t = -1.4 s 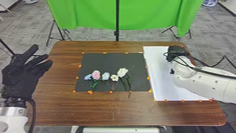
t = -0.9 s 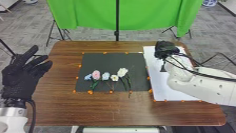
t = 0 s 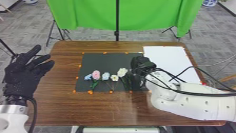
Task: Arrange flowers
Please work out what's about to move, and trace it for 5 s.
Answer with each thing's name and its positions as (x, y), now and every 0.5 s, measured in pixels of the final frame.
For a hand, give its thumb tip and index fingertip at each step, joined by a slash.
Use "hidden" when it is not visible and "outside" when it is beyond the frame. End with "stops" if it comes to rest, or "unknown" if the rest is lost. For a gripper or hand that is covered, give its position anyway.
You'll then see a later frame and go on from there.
right hand: (134, 74)/(132, 71) (132, 76)/(130, 73) (132, 77)/(129, 74) (131, 77)/(129, 74) (131, 79)/(128, 76) (131, 80)/(127, 77) (131, 79)/(127, 76) (132, 78)/(128, 75) (133, 81)/(130, 77) stops

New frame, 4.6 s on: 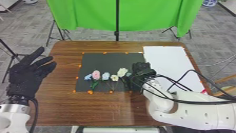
left hand: (49, 70)/(56, 63) (48, 72)/(55, 65) (46, 74)/(52, 67) (44, 77)/(50, 69) (44, 78)/(49, 71) (45, 79)/(51, 71) (45, 78)/(51, 71) (45, 78)/(51, 70) stops
right hand: (134, 80)/(132, 77) (134, 80)/(130, 76) (143, 74)/(139, 70) (152, 67)/(149, 63) (158, 64)/(154, 60) (157, 67)/(154, 64) (155, 68)/(153, 65) (152, 68)/(150, 64) (150, 67)/(148, 64) stops

